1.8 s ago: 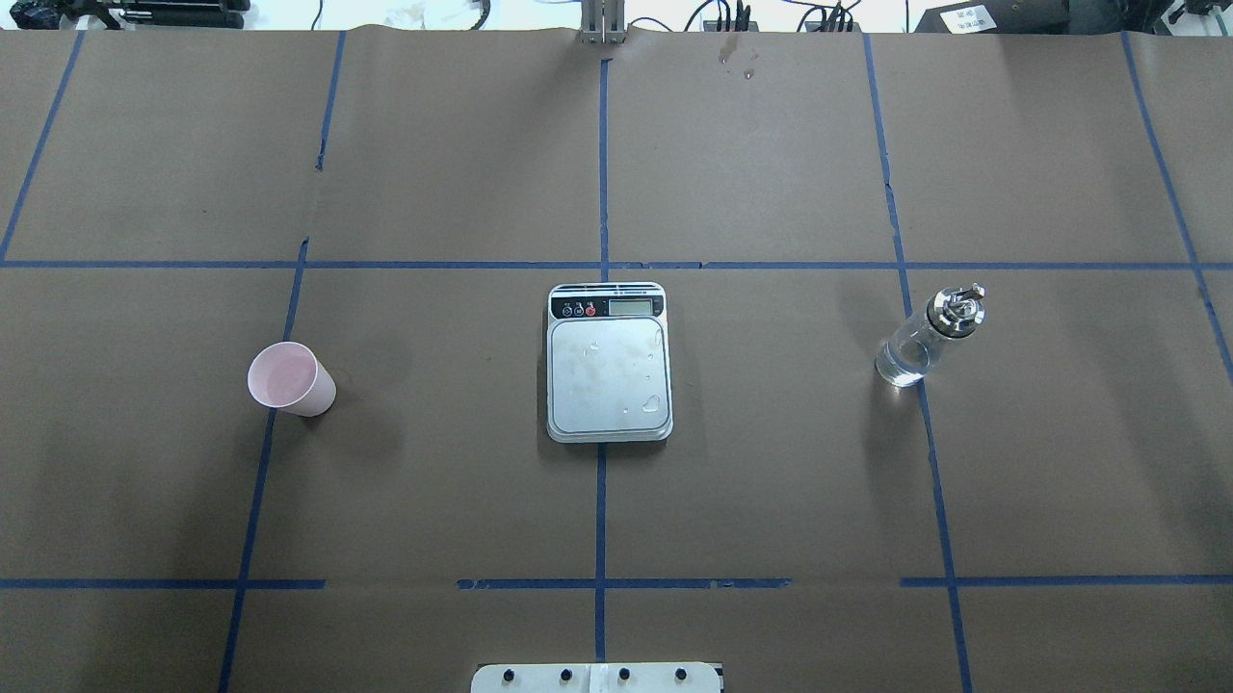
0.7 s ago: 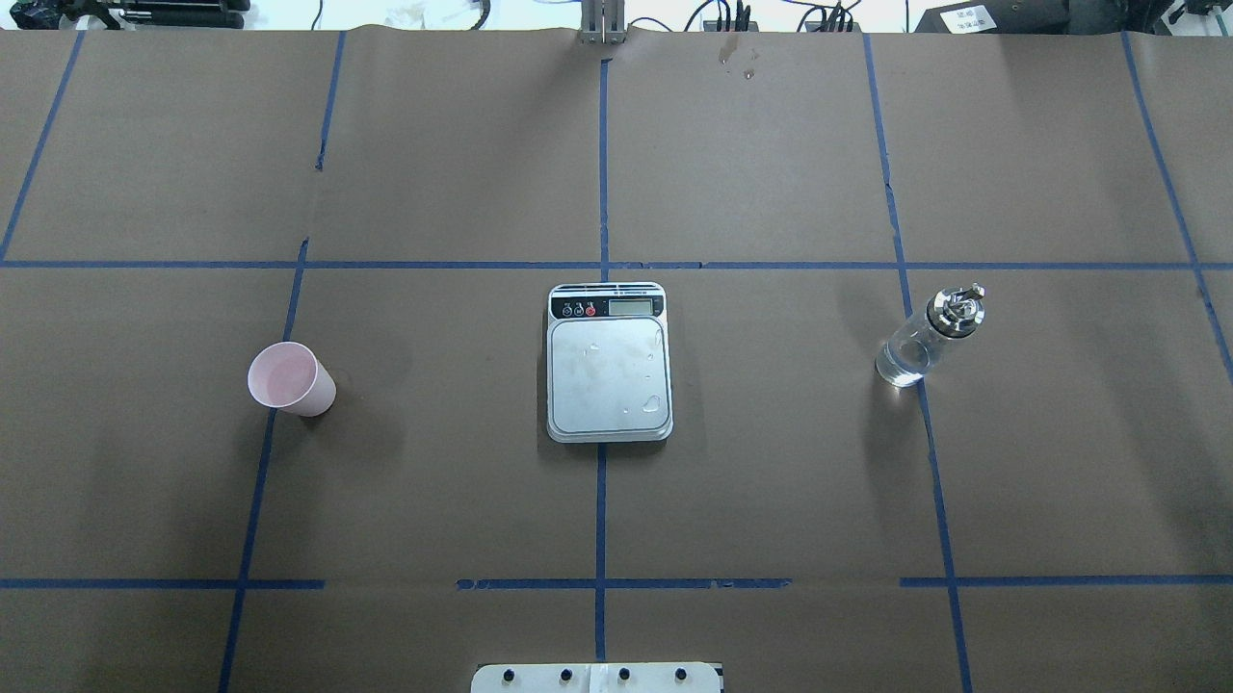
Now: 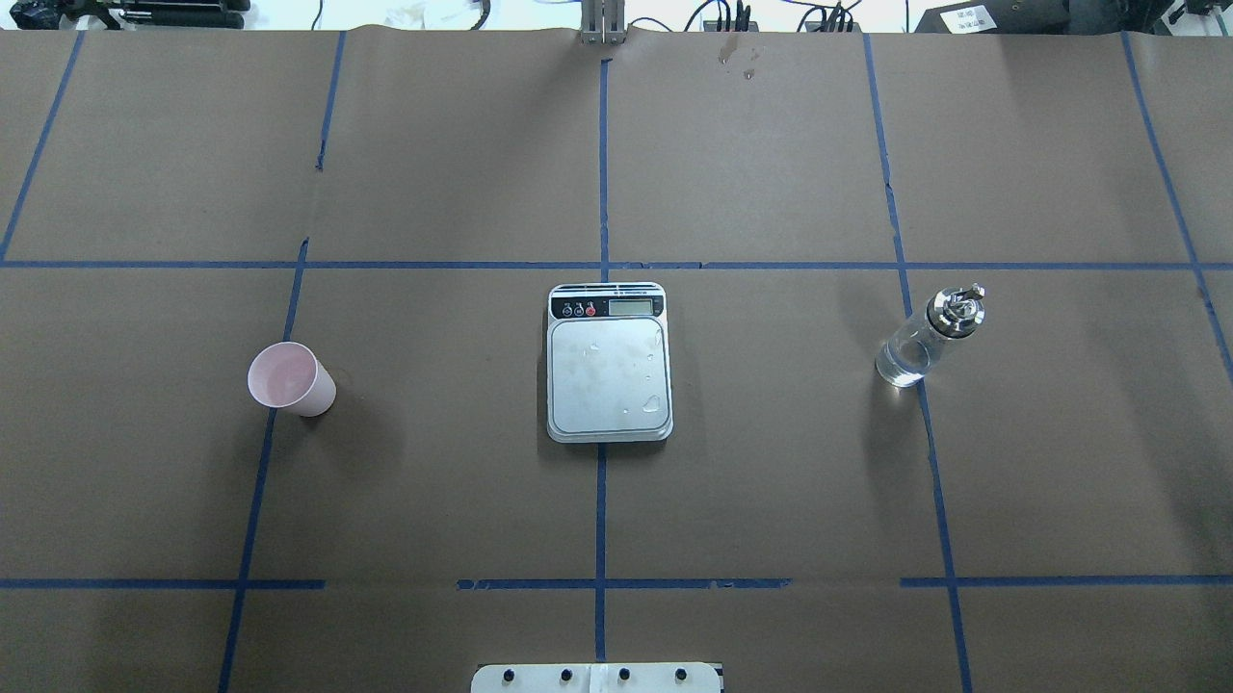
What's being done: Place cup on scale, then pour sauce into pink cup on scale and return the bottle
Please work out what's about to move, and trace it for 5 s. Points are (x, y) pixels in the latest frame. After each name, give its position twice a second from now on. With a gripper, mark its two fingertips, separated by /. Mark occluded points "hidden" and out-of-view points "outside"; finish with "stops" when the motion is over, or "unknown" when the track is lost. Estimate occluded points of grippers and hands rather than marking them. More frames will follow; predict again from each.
pink cup: (291, 379) (291, 379) (291, 379) (291, 379) (291, 379) (306, 380) (445, 358) (562, 349) (604, 352) stops
robot's left gripper: outside/(3, 271) (114, 326)/(185, 327) (190, 365)/(260, 363) (221, 369)/(285, 368) (251, 383)/(277, 383) (287, 373)/(289, 373) (450, 354)/(452, 353) (552, 359)/(554, 358) (575, 358)/(577, 357) (576, 352)/(579, 352) (555, 358)/(592, 351)
robot's right gripper: outside outside outside outside outside outside outside outside outside outside (1231, 304)/outside

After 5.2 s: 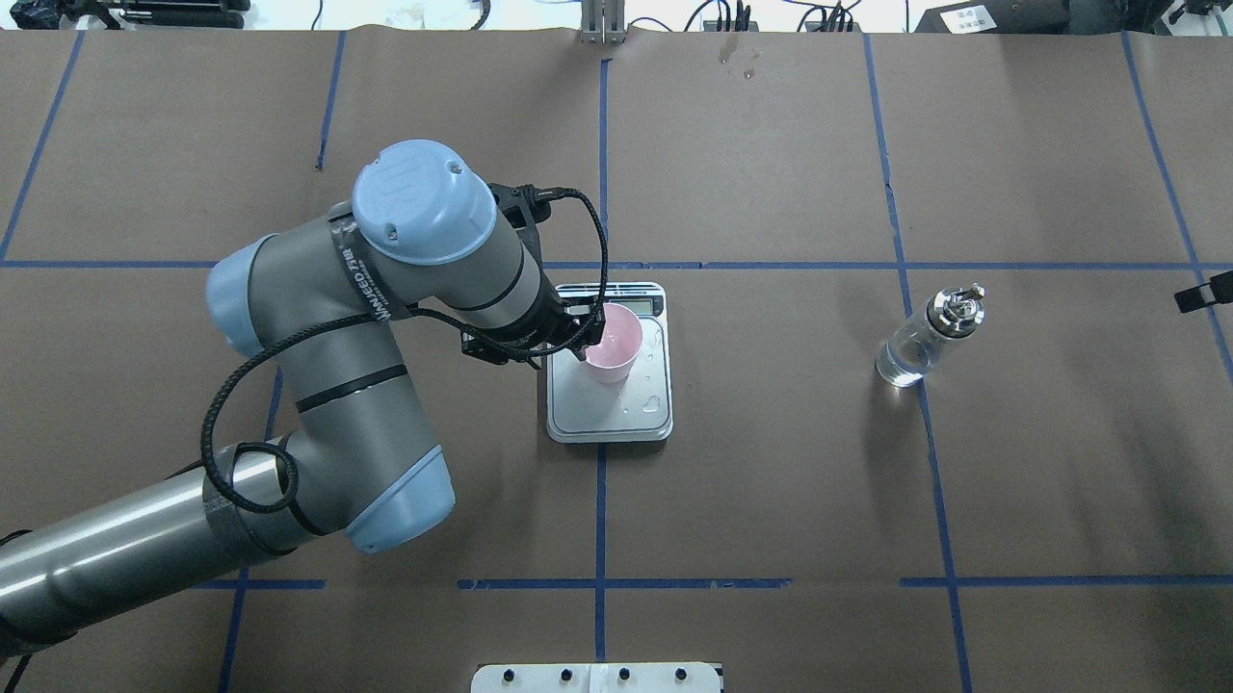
robot's left gripper: (539, 359)/(580, 351) (502, 334)/(542, 325) (459, 302)/(500, 296) (415, 280)/(455, 275) (393, 275)/(434, 272) (390, 272)/(431, 270) (387, 267)/(428, 264) stops
robot's right gripper: (1181, 308)/(1226, 296) (1076, 361)/(1117, 340) (962, 411)/(1014, 398) (941, 410)/(1001, 403) (903, 392)/(973, 387) (875, 377)/(950, 371) (879, 364)/(953, 361) (890, 355)/(963, 357) (891, 347)/(964, 351) (886, 341)/(958, 345) (888, 338)/(956, 341)

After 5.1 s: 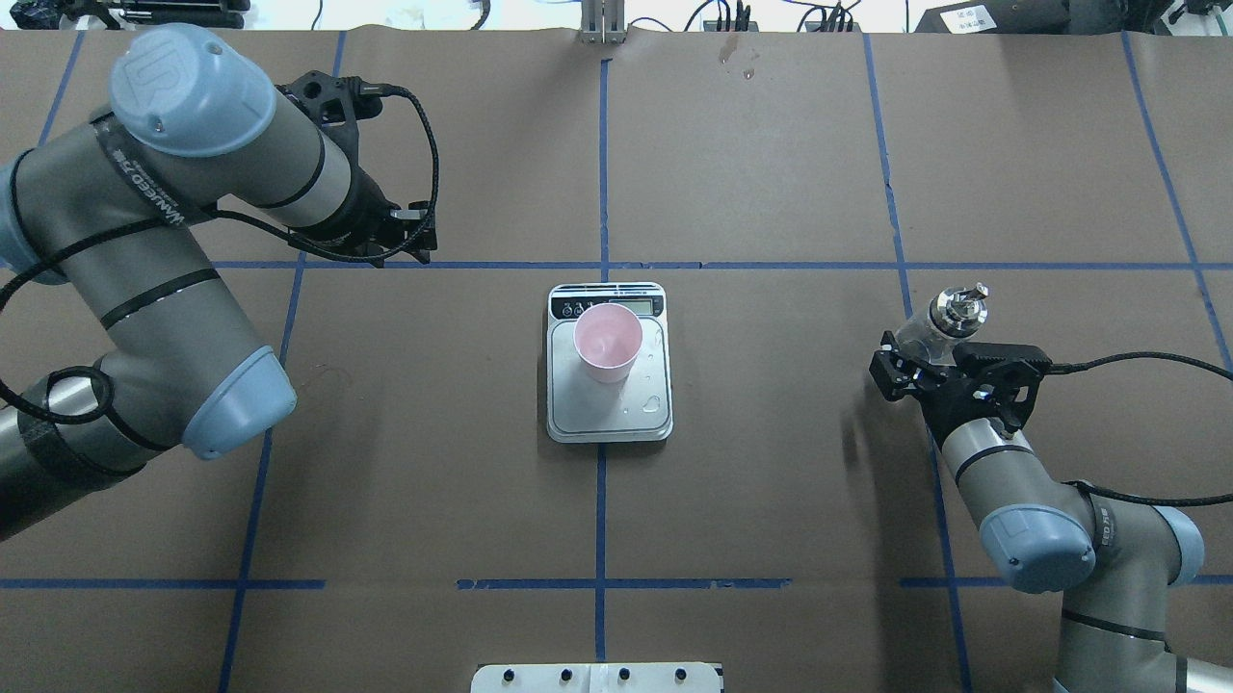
clear glass bottle with metal spout: (931, 337) (945, 335) (935, 335) (840, 314) (790, 299) (746, 309) (735, 321) (741, 321) (742, 305) (744, 294) (747, 286)
robot's left gripper: (382, 259)/(424, 255) (380, 259)/(423, 256) (381, 259)/(424, 256) (380, 259)/(422, 255) (375, 253)/(417, 250) (347, 250)/(389, 250) (292, 240)/(335, 245) (270, 232)/(314, 239) stops
robot's right gripper: (889, 336)/(955, 340) (905, 326)/(954, 329) (882, 320)/(934, 316) (816, 305)/(869, 292) (757, 302)/(807, 283) (734, 315)/(779, 291) (739, 337)/(772, 305) (753, 330)/(776, 293) (763, 310)/(777, 271) (767, 294)/(773, 252) (777, 286)/(770, 243)

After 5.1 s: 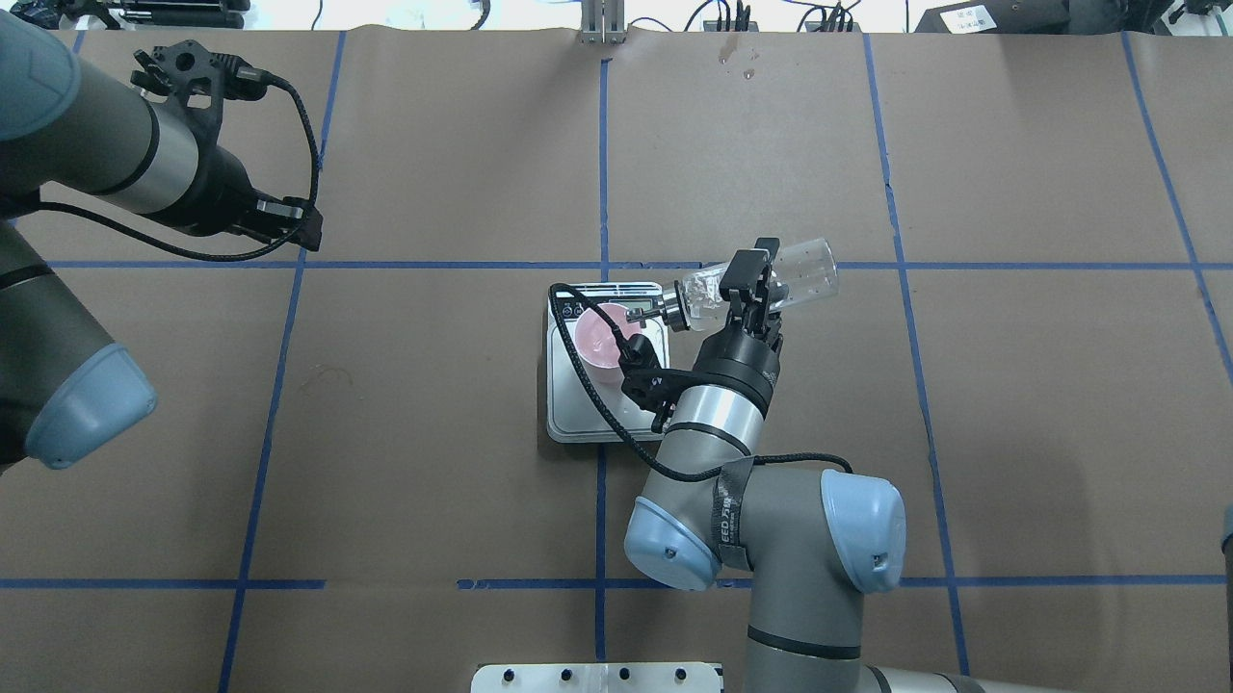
clear glass bottle with metal spout: (747, 285) (751, 275) (753, 265) (755, 258) (758, 263) (762, 282) (787, 293) (811, 303) (838, 314) (899, 325) (916, 338)
robot's right gripper: (778, 285)/(769, 243) (783, 275)/(764, 233) (786, 263)/(764, 221) (788, 256)/(765, 211) (790, 256)/(780, 210) (776, 285)/(796, 245) (749, 303)/(793, 276) (743, 304)/(800, 298) (823, 307)/(876, 313) (859, 316)/(910, 324) (880, 329)/(930, 338)

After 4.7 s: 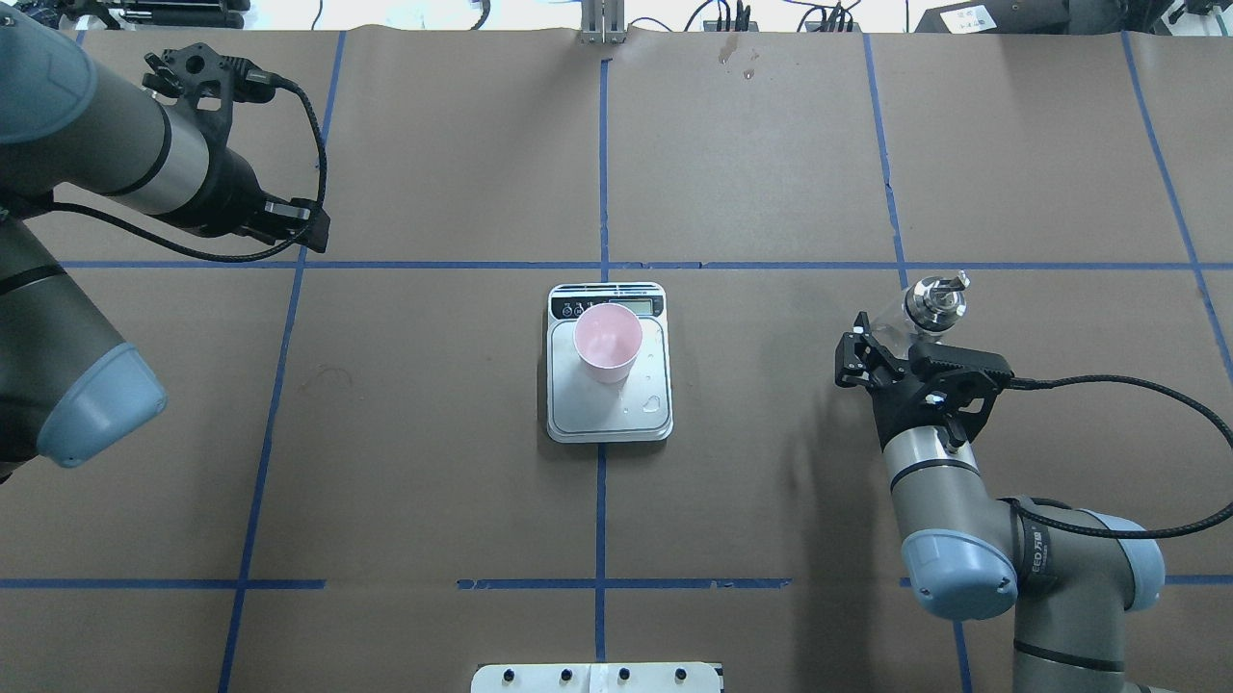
robot's left gripper: (276, 235)/(322, 242) (277, 234)/(325, 241) (276, 234)/(325, 241) (275, 233)/(323, 241) (274, 234)/(323, 241) (274, 234)/(323, 241) (272, 235)/(321, 243) (261, 240)/(309, 250) (250, 235)/(298, 247) (169, 194)/(216, 209) outside/(28, 142)
robot's right gripper: (867, 320)/(918, 329) (883, 332)/(933, 341) (886, 336)/(936, 344) (875, 340)/(944, 352) (865, 355)/(937, 366) (878, 399)/(952, 405) (910, 434)/(987, 437) (966, 461)/(1044, 452) (1029, 446)/(1104, 426) (1110, 386)/(1179, 360) (1231, 309)/outside

